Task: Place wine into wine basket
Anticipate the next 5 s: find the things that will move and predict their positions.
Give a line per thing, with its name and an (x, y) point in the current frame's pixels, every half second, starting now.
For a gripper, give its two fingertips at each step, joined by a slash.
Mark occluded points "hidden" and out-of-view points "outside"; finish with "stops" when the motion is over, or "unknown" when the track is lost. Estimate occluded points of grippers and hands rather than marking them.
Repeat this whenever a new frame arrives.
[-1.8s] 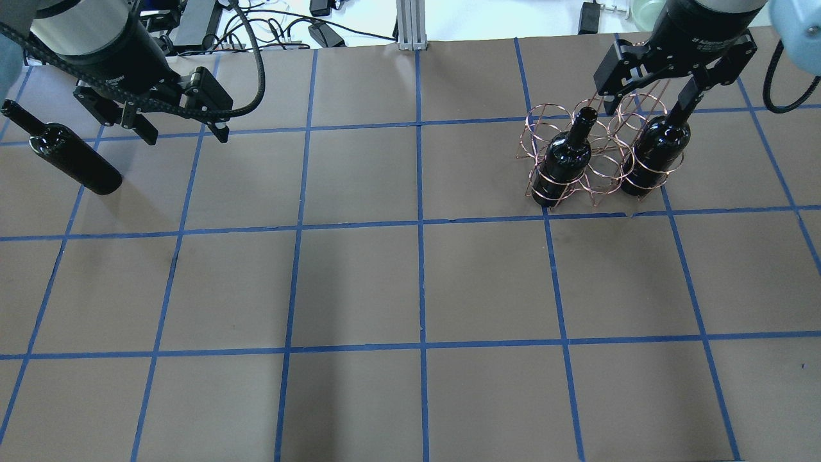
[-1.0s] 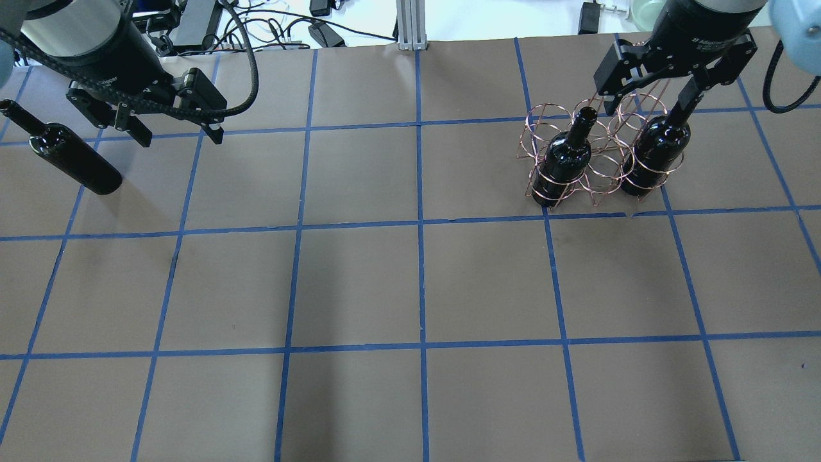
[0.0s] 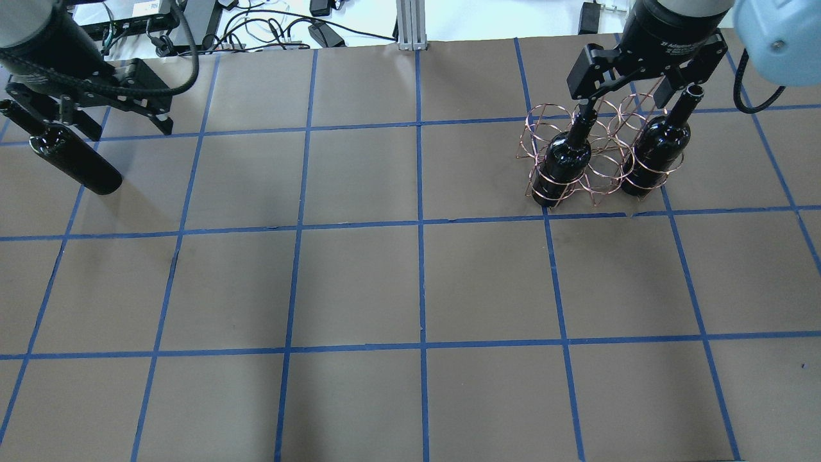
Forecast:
robot's left gripper: (109, 136)/(175, 130) outside/(45, 137) outside outside/(22, 105) outside/(39, 105) (1, 109)/(46, 110) (1, 113)/(42, 114) (7, 117)/(41, 118) (13, 120)/(38, 121) stops

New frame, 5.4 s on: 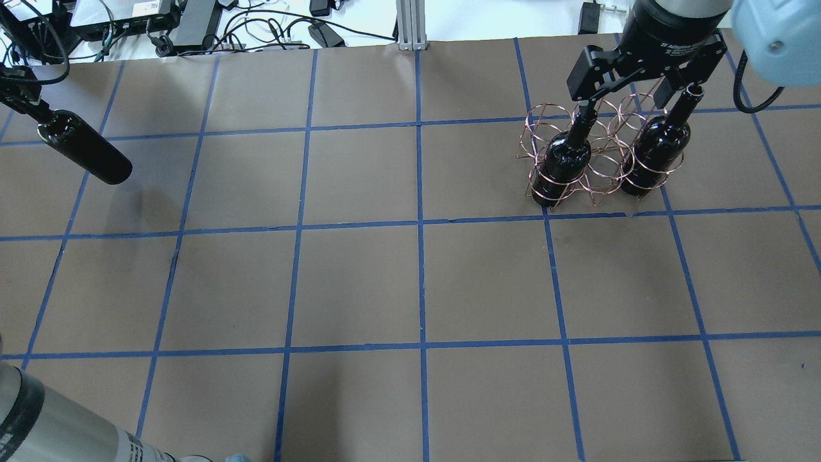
dark wine bottle: (80, 142) (141, 131) (225, 157) (283, 201) (297, 234) (299, 244) (297, 245) (296, 247) (297, 251) (298, 259) (298, 257)
robot's left gripper: (23, 109)/(41, 109) (98, 92)/(117, 91) (195, 120)/(215, 116) (254, 166)/(275, 163) (265, 204)/(285, 202) (269, 211)/(290, 209) (266, 212)/(287, 210) (266, 214)/(287, 212) (267, 216)/(288, 214) (244, 211)/(297, 206) (158, 137)/(227, 132)

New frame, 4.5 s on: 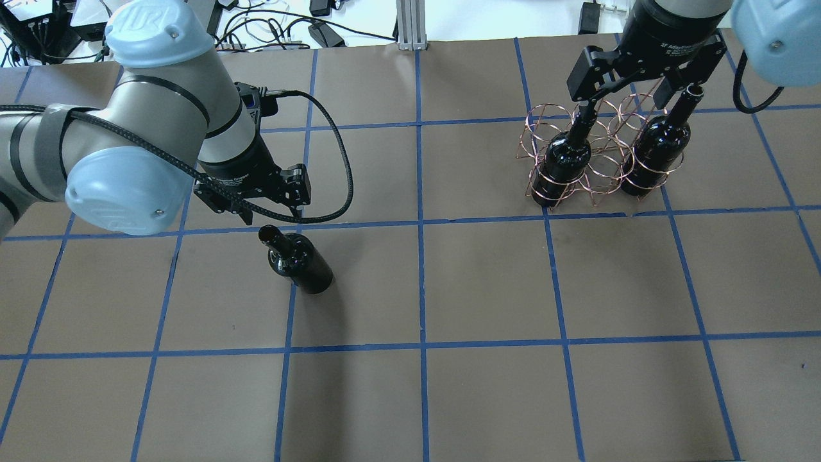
robot's left gripper: (247, 215)/(297, 210) (166, 142)/(234, 137) (72, 114)/(144, 108) (55, 134)/(124, 127) (38, 143)/(106, 138) (29, 144)/(98, 141) stops
robot's right gripper: (585, 112)/(655, 103) (587, 113)/(656, 104) (586, 126)/(656, 119) (580, 130)/(649, 124) (485, 108)/(553, 105) (331, 133)/(396, 140) (247, 180)/(309, 193) (239, 207)/(298, 216) (252, 228)/(308, 235) (259, 235)/(303, 240) (272, 238)/(290, 241)

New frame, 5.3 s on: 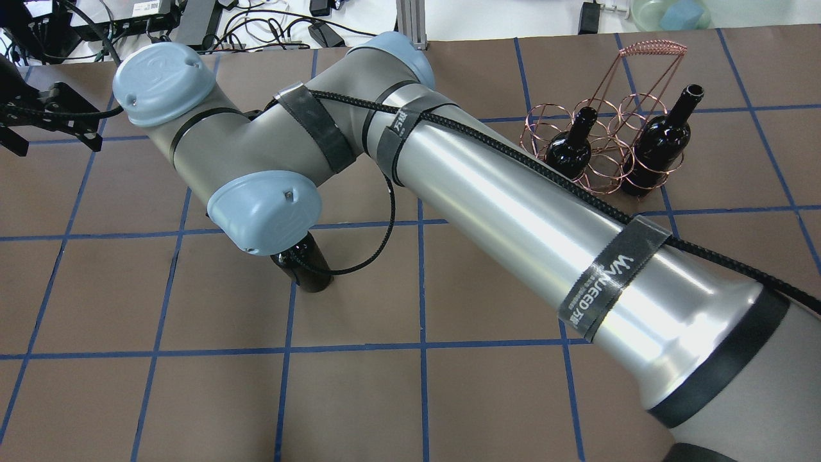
dark wine bottle: (299, 254) (341, 252) (471, 246) (593, 225) (650, 193) (659, 137) (647, 116) (643, 117) (634, 125) (625, 134) (615, 145)
robot's right gripper: (271, 237)/(290, 239) (319, 235)/(339, 238) (461, 227)/(484, 227) (600, 198)/(624, 194) (668, 168)/(692, 164) (684, 96)/(708, 93) (672, 72)/(694, 70) (665, 77)/(687, 75) (656, 86)/(677, 84) (644, 99)/(663, 97) (628, 106)/(647, 104)

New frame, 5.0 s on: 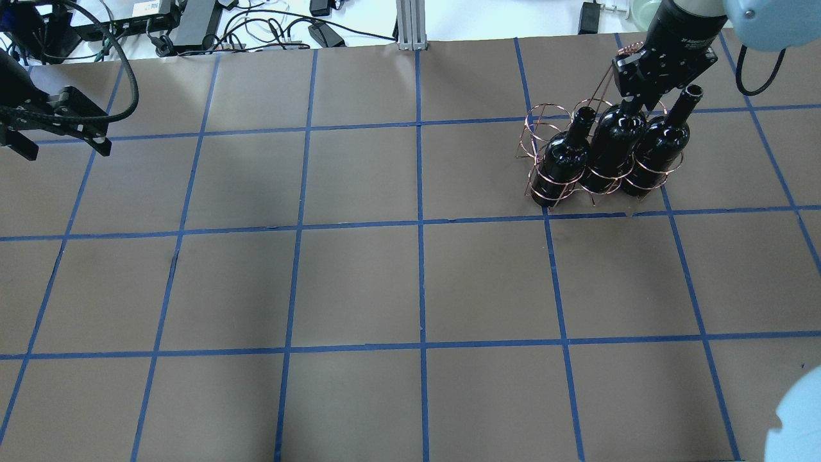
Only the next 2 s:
robot's left gripper: (38, 154)/(106, 150) (42, 153)/(109, 149) (46, 152)/(113, 148) (98, 145)/(166, 143) (147, 154)/(217, 151)
robot's right gripper: (628, 106)/(647, 104) (622, 102)/(653, 97) (632, 77)/(696, 67) (658, 72)/(737, 67) (589, 101)/(665, 97)

